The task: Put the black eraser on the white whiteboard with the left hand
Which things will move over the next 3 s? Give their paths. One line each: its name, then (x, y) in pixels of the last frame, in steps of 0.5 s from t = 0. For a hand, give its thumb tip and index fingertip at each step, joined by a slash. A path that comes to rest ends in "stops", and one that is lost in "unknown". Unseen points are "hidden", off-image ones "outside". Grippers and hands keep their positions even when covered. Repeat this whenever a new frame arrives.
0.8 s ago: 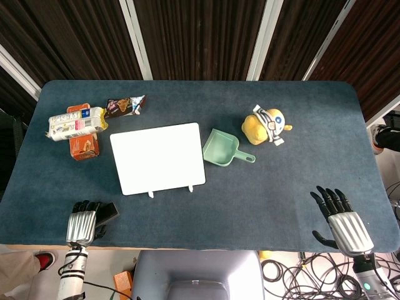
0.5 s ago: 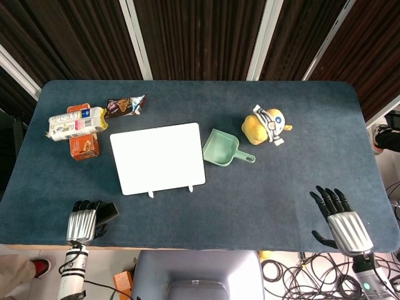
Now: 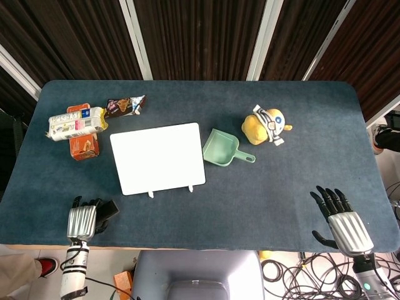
black eraser: (102, 213) (115, 180) (130, 163) (138, 157) stops
left robot hand: (107, 222)/(100, 200) (120, 188)/(112, 168) (135, 171)/(128, 153) (143, 164)/(136, 146) (150, 165)/(138, 140) (150, 172)/(134, 140) (91, 205)/(77, 168)

